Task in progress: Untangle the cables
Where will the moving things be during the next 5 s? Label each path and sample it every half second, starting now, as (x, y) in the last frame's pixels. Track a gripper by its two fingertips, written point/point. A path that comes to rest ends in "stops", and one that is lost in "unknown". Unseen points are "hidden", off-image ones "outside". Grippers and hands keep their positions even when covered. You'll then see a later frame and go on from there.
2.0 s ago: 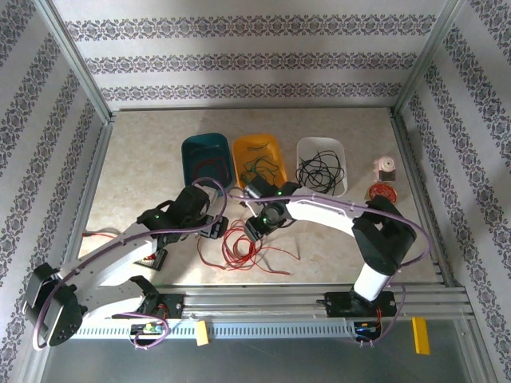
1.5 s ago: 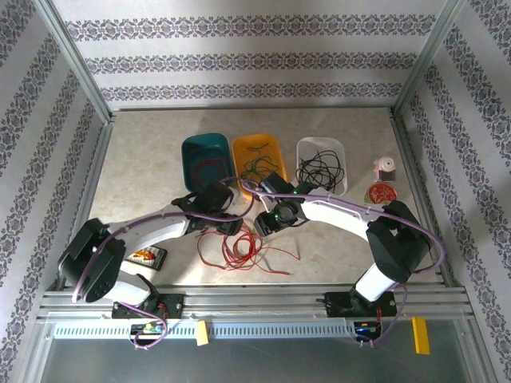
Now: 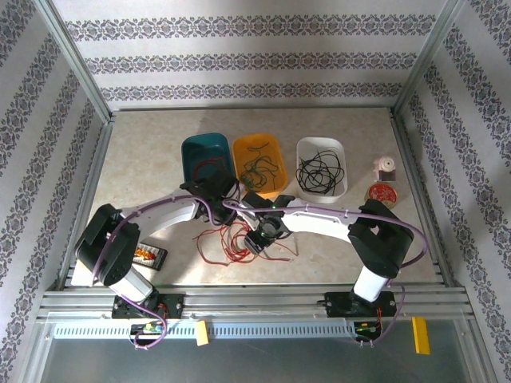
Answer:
red cable: (233, 242) (232, 229) (231, 215) (224, 192) (214, 171) (210, 166) (208, 162) (213, 165) (216, 166) stops
red cable: (228, 246) (228, 237) (230, 230) (233, 226) (235, 226) (241, 227) (246, 228) stops
red cable: (249, 243) (249, 234) (249, 227) (249, 225) (251, 226) (258, 228) (264, 229) stops
red cable: (239, 245) (238, 237) (239, 231) (241, 228) (245, 229) (251, 230) (256, 231) stops
robot's left gripper: (232, 216)/(232, 217) (224, 214)/(224, 214) (234, 194)/(234, 194) (210, 167)/(210, 167) (193, 130)/(193, 130) (194, 121)/(194, 121) (192, 127)/(192, 127) (196, 146)/(196, 146) (193, 157)/(206, 156) (185, 135)/(210, 133) (224, 172)/(249, 181)
robot's right gripper: (253, 247)/(264, 237) (243, 242)/(254, 233) (253, 233)/(265, 227) (259, 230)/(270, 227) (266, 230)/(278, 227) (280, 213)/(296, 210) (278, 205)/(295, 202) (275, 201)/(291, 198) (275, 201)/(291, 199) (275, 202)/(291, 200) (267, 214)/(283, 210)

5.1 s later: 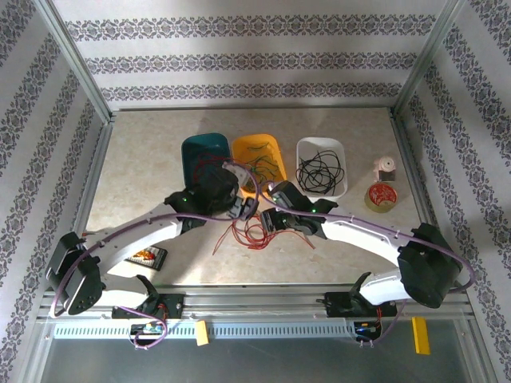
red cable: (246, 228) (246, 228) (246, 228) (246, 228) (246, 226) (247, 223) (259, 212) (272, 181) (286, 149) (262, 149) (238, 148)
robot's left gripper: (229, 190)/(252, 202) (228, 207)/(251, 220) (228, 211)/(251, 223) (221, 219)/(243, 230) (220, 218)/(242, 228) (221, 221)/(242, 231) (221, 221)/(242, 231) (220, 221)/(242, 230) (219, 216)/(241, 226) (160, 194)/(186, 183) (145, 207)/(170, 193)
robot's right gripper: (265, 218)/(281, 213) (270, 227)/(286, 221) (270, 234)/(285, 228) (268, 232)/(281, 226) (269, 226)/(272, 224) (268, 216)/(268, 216) (281, 198)/(281, 198) (305, 172)/(305, 172) (312, 142)/(313, 142) (252, 98)/(253, 98) (229, 96)/(229, 96)

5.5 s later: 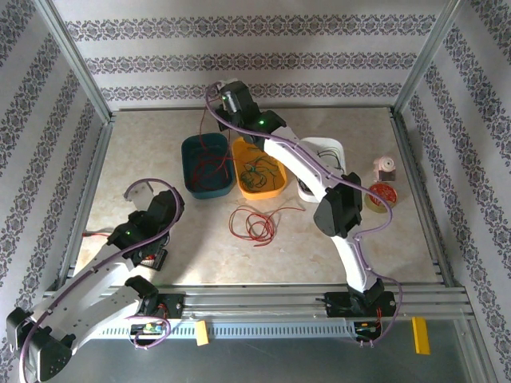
red cable: (214, 148) (209, 160) (205, 170) (206, 172) (206, 172) (206, 172) (206, 172) (208, 169) (212, 165) stops
robot's left gripper: (145, 208)/(169, 193) (145, 208)/(171, 195) (147, 209)/(172, 196) (151, 209)/(177, 197) (173, 209)/(195, 200) (189, 210)/(207, 204) (201, 205)/(210, 202) (203, 200)/(203, 200) (209, 167)/(209, 167) (203, 152)/(227, 149) (223, 150)/(247, 150)
robot's right gripper: (226, 108)/(227, 108) (220, 124)/(221, 124) (216, 151)/(217, 150) (211, 155)/(224, 151) (216, 137)/(231, 132) (239, 148)/(254, 144) (244, 152)/(259, 148) (249, 155)/(265, 152) (252, 161)/(268, 158) (256, 163)/(271, 159) (260, 164)/(275, 163)

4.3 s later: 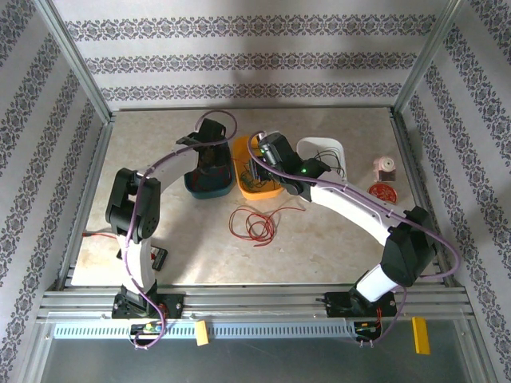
robot's left gripper: (203, 163)/(223, 160) (212, 150)/(236, 148) (207, 164)/(233, 160) (179, 175)/(204, 166) (178, 175)/(204, 166) (179, 175)/(205, 166) (180, 176)/(206, 167) (181, 176)/(206, 166) (181, 176)/(206, 166) (175, 178)/(201, 167) (168, 177)/(193, 165)
robot's right gripper: (255, 163)/(271, 160) (257, 164)/(273, 161) (257, 160)/(271, 159) (249, 154)/(262, 155) (248, 161)/(259, 162) (248, 163)/(260, 165) (242, 167)/(254, 168) (245, 172)/(251, 173) (249, 169)/(249, 169) (226, 167)/(226, 167) (216, 177)/(220, 177)

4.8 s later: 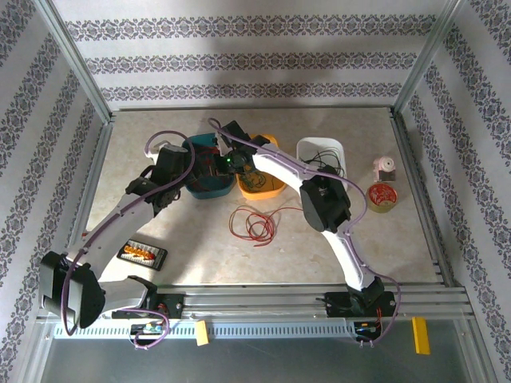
robot's left gripper: (168, 176)/(193, 163) (168, 178)/(193, 165) (171, 179)/(196, 167) (191, 179)/(214, 171) (220, 170)/(234, 166) (227, 171)/(235, 169) (228, 171)/(229, 171) (215, 162)/(215, 162) (206, 148)/(231, 144) (227, 203)/(250, 212) (218, 220)/(235, 226)
robot's right gripper: (215, 172)/(215, 172) (211, 165)/(224, 163) (213, 155)/(224, 153) (246, 168)/(257, 167) (269, 172)/(280, 171) (271, 174)/(281, 174) (271, 173)/(281, 173) (272, 176)/(283, 175) (276, 176)/(287, 176) (291, 192)/(302, 193) (291, 191)/(302, 193)

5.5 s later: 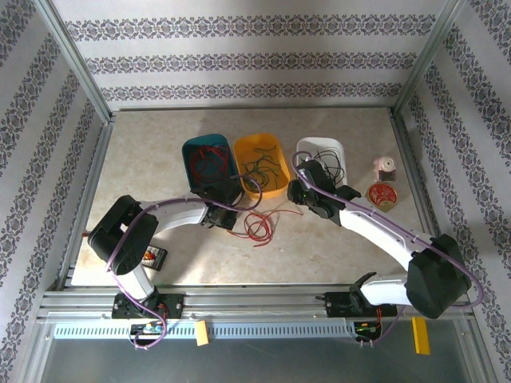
red cable: (255, 223) (255, 220) (258, 194) (214, 144) (201, 143) (207, 161) (209, 166) stops
red cable: (258, 228) (258, 227) (258, 223) (258, 223) (258, 223) (258, 223) (258, 223) (258, 223) (260, 223) (246, 190) (232, 157)
robot's left gripper: (225, 220)/(227, 220) (230, 211)/(230, 211) (240, 178)/(240, 178) (198, 123)/(198, 123) (176, 123)/(176, 123) (196, 162)/(198, 162) (190, 144)/(218, 143) (217, 180)/(243, 186) (209, 185)/(237, 188) (174, 180)/(204, 172) (155, 190)/(183, 177)
robot's right gripper: (293, 188)/(304, 190) (296, 190)/(307, 191) (298, 189)/(309, 191) (300, 190)/(311, 192) (300, 190)/(312, 191) (299, 190)/(310, 192) (273, 209)/(284, 207) (266, 217)/(276, 214) (272, 220)/(272, 220) (275, 192)/(275, 192) (229, 143)/(230, 143)

